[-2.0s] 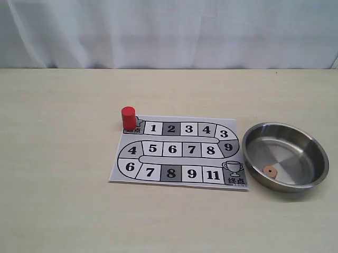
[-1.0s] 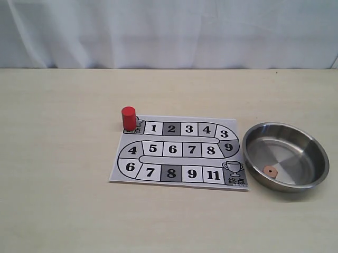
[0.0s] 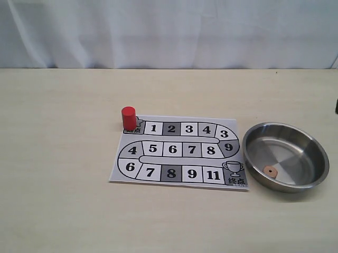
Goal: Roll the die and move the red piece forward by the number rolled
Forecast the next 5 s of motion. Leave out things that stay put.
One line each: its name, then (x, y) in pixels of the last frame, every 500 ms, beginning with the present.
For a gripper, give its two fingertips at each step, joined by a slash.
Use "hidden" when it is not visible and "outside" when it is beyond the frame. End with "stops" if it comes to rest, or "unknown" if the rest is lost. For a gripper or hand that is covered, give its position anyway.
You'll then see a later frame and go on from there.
wooden die: (270, 172) (270, 172) (270, 172) (270, 172) (270, 172) (270, 172) (270, 171) (269, 155) (266, 128) (234, 136) (201, 143)
robot's right gripper: outside (306, 128)/outside (276, 132)/(308, 147) (265, 150)/(295, 166) (264, 154)/(292, 171) (261, 161)/(288, 178) (267, 164)/(282, 174) (266, 145)/(281, 154) (267, 111)/(282, 119) (226, 95)/(241, 101) (203, 100)/(228, 110)

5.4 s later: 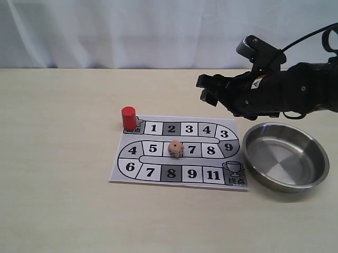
robot's right gripper: (203, 96)/(229, 107) (203, 96)/(229, 106) (212, 104)/(222, 105) (214, 118)/(216, 118) (193, 155)/(194, 154) (188, 161)/(190, 160) (188, 162)/(189, 161) (188, 163)/(189, 162) (188, 164)/(190, 163) (179, 130)/(181, 129) (148, 115)/(176, 105)

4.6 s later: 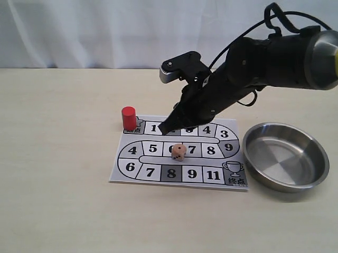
red cylindrical game piece: (129, 119) (129, 119) (129, 119) (128, 117) (127, 106) (125, 96) (141, 108) (158, 121) stops
robot's right gripper: (174, 126)/(180, 123) (142, 109)/(170, 100) (121, 107)/(147, 100) (110, 114)/(136, 104) (117, 114)/(131, 109) (114, 98)/(129, 92) (137, 85)/(152, 79) (148, 116)/(163, 112) (148, 115)/(162, 111) (143, 117)/(166, 111) (137, 97)/(164, 92)

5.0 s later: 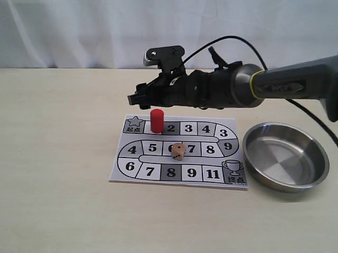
robot's right gripper: (137, 97)/(164, 92) (178, 88)/(183, 88) (227, 104)/(228, 104) (275, 115)/(277, 115) (313, 124)/(315, 124) outside outside outside outside outside outside

